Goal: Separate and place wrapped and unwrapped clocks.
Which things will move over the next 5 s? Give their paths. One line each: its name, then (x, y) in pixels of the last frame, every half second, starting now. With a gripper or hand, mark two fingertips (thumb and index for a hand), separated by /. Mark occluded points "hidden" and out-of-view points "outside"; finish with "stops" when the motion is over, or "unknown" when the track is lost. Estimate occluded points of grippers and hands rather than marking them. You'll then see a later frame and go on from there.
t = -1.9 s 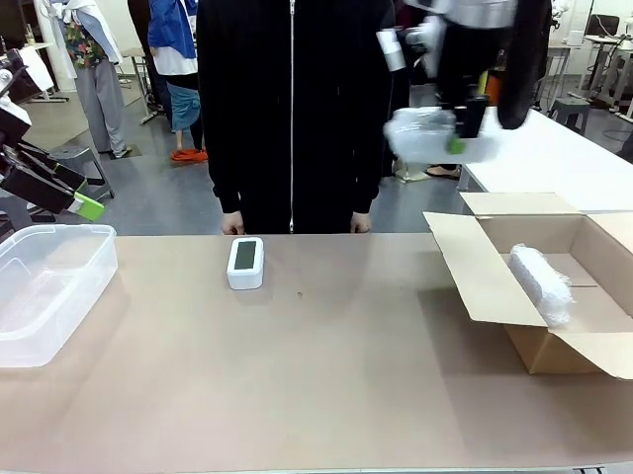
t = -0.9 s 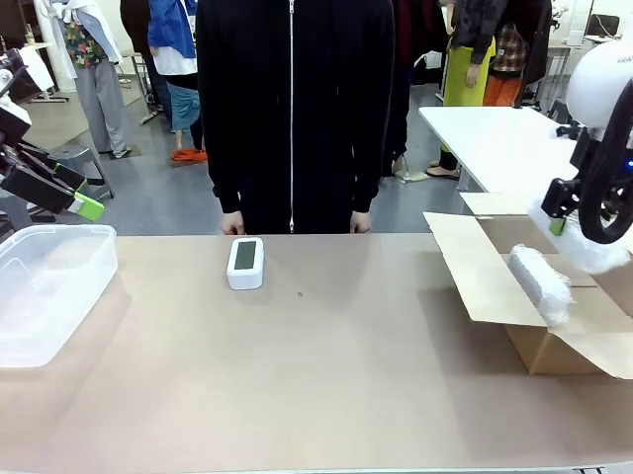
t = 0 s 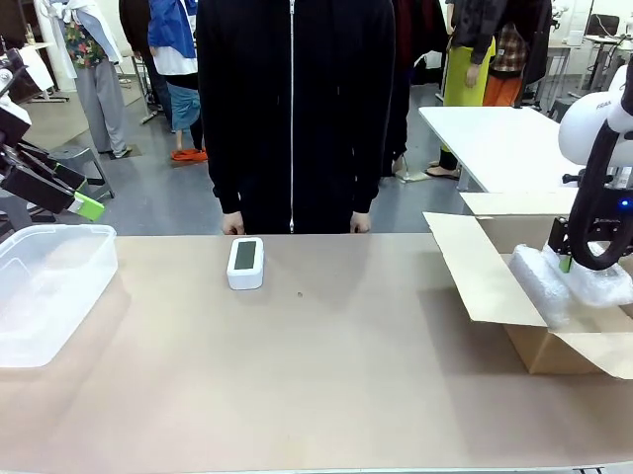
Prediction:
bubble-wrapped clock: (590, 274) (594, 286) (598, 293) (602, 291) stops
robot's right gripper: (610, 272)/(567, 271) (619, 270)/(569, 269) (619, 262)/(566, 261) (619, 241)/(565, 242) outside/(596, 173) (625, 156)/(572, 159) (619, 167)/(568, 170) (624, 164)/(572, 166) (624, 164)/(572, 166) (624, 164)/(572, 166) (489, 156)/(459, 166)

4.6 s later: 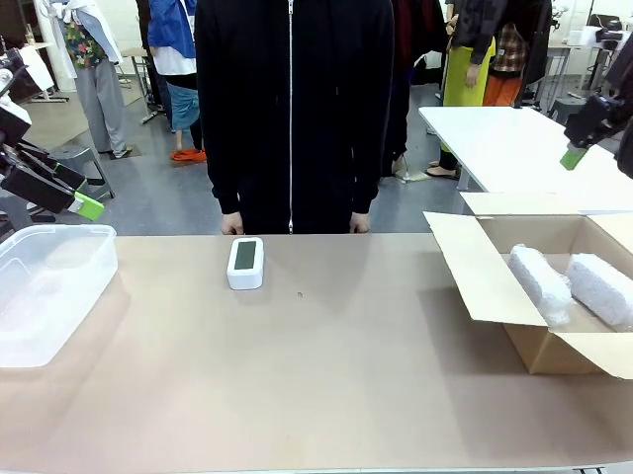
hand on the left: (241, 234)/(234, 236) (241, 234)/(234, 236) (241, 234)/(234, 236) (231, 233)/(224, 234) (249, 127)/(241, 132) (273, 153)/(251, 174) (281, 180)/(252, 210) stops
hand on the right: (351, 232)/(357, 235) (351, 232)/(357, 235) (351, 232)/(357, 235) (353, 232)/(359, 235) (358, 232)/(364, 235) (364, 232)/(370, 234) (365, 232)/(371, 234) (363, 232)/(369, 234) (359, 232)/(365, 235) (355, 232)/(361, 235) (353, 232)/(359, 235)
robot's left gripper: (99, 213)/(81, 186) (99, 213)/(81, 186) (99, 212)/(81, 186) (99, 212)/(81, 186) (99, 212)/(81, 186) (99, 212)/(81, 186) (99, 212)/(81, 186) (99, 212)/(81, 186) (150, 204)/(122, 188) (252, 209)/(207, 214) (250, 231)/(205, 230)
robot's right gripper: (620, 163)/(569, 166) (457, 157)/(430, 170) (390, 181)/(368, 202) (398, 194)/(381, 221) stops

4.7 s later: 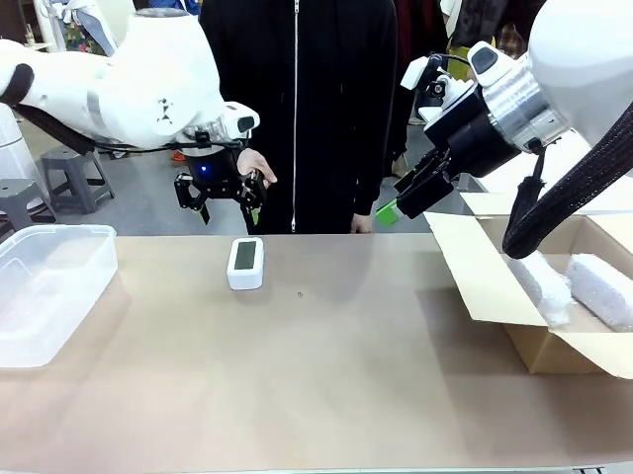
white digital clock: (245, 263) (245, 263) (245, 263) (245, 263) (245, 263) (245, 263) (245, 263) (245, 260) (243, 254) (241, 248) (224, 220)
hand on the left: (276, 181)/(248, 210) (276, 181)/(248, 210) (275, 181)/(248, 210) (275, 181)/(248, 211) (274, 183)/(247, 211) (274, 183)/(247, 211) (274, 183)/(247, 211) (269, 185)/(244, 211) (256, 192)/(236, 211) (243, 199)/(229, 211) (241, 215)/(231, 221)
robot's left gripper: (254, 218)/(208, 221) (251, 235)/(206, 235) (253, 236)/(208, 236) (268, 245)/(227, 249) (265, 245)/(225, 251) (262, 252)/(223, 258) (262, 261)/(223, 266) (264, 264)/(226, 270) (259, 265)/(233, 269) (261, 262)/(230, 267) (248, 225)/(213, 231)

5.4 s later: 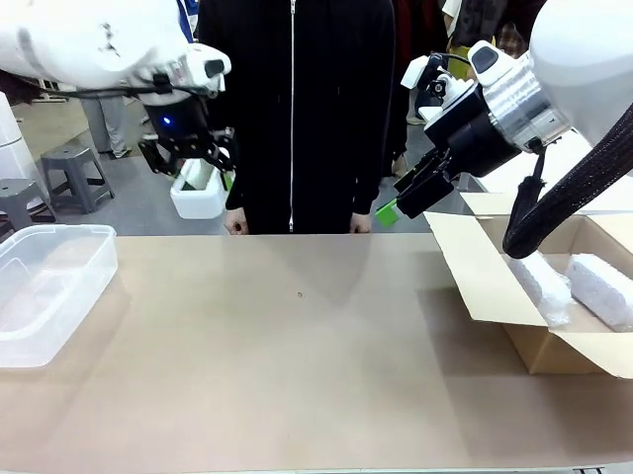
white digital clock: (202, 185) (172, 174) (174, 176) (174, 176) (174, 176) (119, 197) (63, 217) (8, 238) (16, 259) (24, 280) (33, 301)
robot's left gripper: (229, 188)/(189, 192) (198, 172)/(155, 174) (201, 173)/(158, 174) (200, 173)/(157, 174) (200, 173)/(157, 174) (190, 173)/(146, 175) (53, 175)/(4, 181) (22, 237)/outside (47, 280)/(8, 282) (51, 288)/(9, 292) (52, 281)/(3, 287)

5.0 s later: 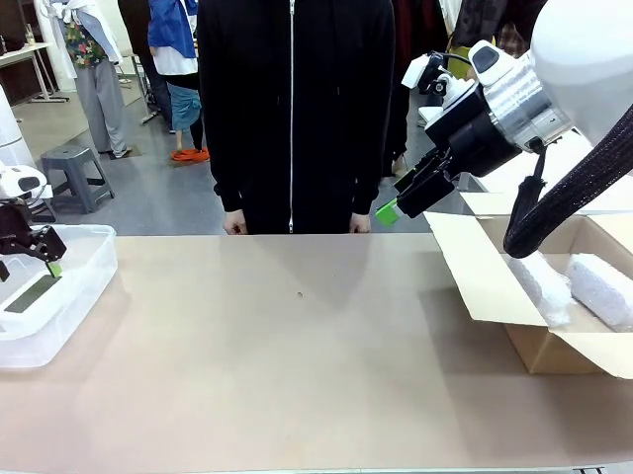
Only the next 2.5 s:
robot's left gripper: (52, 281)/(3, 287) (48, 274)/outside (17, 222)/outside outside stops

